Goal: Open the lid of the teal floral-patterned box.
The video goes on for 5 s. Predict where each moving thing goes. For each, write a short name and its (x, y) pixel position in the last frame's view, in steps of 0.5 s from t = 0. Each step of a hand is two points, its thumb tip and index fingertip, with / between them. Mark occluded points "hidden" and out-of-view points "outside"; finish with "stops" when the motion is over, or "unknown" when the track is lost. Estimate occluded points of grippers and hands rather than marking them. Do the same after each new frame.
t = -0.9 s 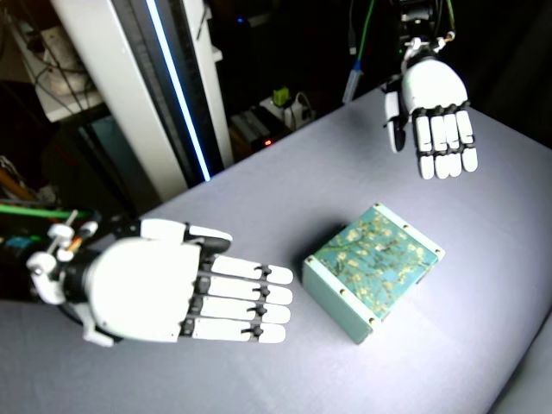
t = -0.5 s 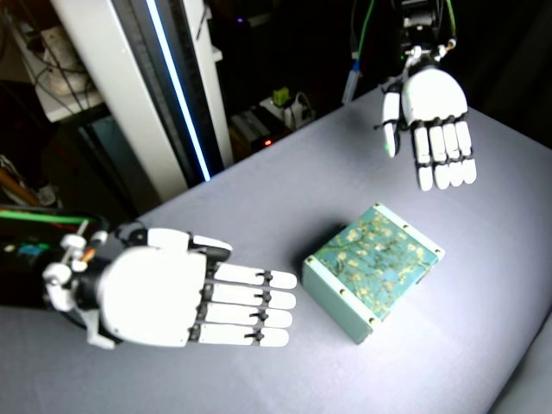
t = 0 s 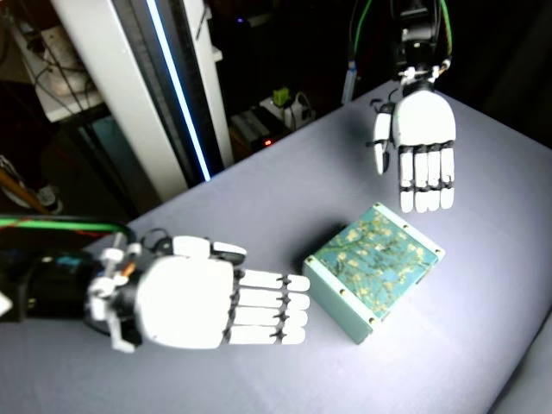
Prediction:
teal floral-patterned box: (371, 271) (371, 271) (371, 271) (376, 272) (386, 275) (398, 282) (400, 279) (405, 282) (408, 274) stops
left robot hand: (245, 254)/(309, 284) (247, 254)/(307, 286) (252, 249)/(313, 282) (258, 248)/(319, 281) (269, 244)/(335, 285) (289, 247)/(359, 298) (311, 252)/(386, 310) (328, 264)/(406, 333) (331, 255)/(408, 317) (318, 269)/(395, 332) (310, 278)/(387, 342)
right robot hand: (380, 173)/(407, 211) (374, 184)/(396, 221) (370, 182)/(393, 220) (371, 181)/(399, 218) (378, 180)/(415, 215) (393, 186)/(441, 219) (409, 187)/(466, 219) (423, 202)/(490, 241) (425, 197)/(493, 231) (432, 180)/(500, 210) (436, 171)/(504, 198)

